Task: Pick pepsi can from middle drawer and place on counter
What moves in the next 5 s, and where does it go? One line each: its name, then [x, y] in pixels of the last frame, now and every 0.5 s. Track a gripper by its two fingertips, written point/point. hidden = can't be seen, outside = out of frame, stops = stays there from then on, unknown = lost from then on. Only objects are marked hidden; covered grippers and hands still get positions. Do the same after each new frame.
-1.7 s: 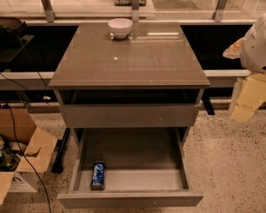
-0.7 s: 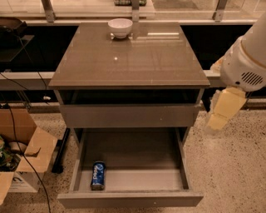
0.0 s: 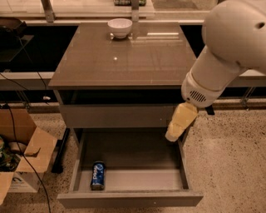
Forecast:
robot gripper: [170, 139]/[190, 91] [156, 141]/[181, 100] [142, 143]/[172, 109] [128, 146]/[163, 120] [112, 154]/[153, 137] [107, 157]/[148, 142] [103, 159]/[145, 149] [100, 161]/[141, 157] [95, 161]/[136, 164] [91, 164]/[129, 168] [87, 168]/[124, 174]

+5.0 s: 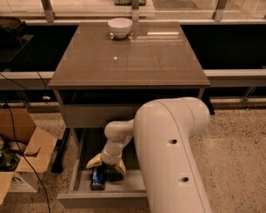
blue pepsi can: [98, 176] [101, 177] [101, 177] [106, 171] [115, 166] [129, 154] [145, 131] [159, 103] [163, 87] [161, 82] [157, 81]
robot gripper: [87, 168]/[124, 174] [93, 172]/[116, 177] [94, 172]/[112, 176] [99, 166]/[116, 170] [108, 160]/[124, 165] [121, 147]/[136, 150] [136, 125]/[150, 126] [149, 99]/[163, 97] [153, 84]/[167, 82] [151, 78]/[166, 76] [147, 77]/[162, 75]

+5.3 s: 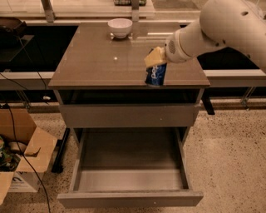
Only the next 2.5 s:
blue pepsi can: [156, 68] [152, 53] [150, 45] [150, 48] [149, 51] [148, 53]
robot gripper: [146, 64]/[161, 62] [142, 50]/[157, 47] [141, 42]/[155, 40] [141, 46]/[156, 42] [140, 48]/[155, 45] [139, 50]/[154, 47]

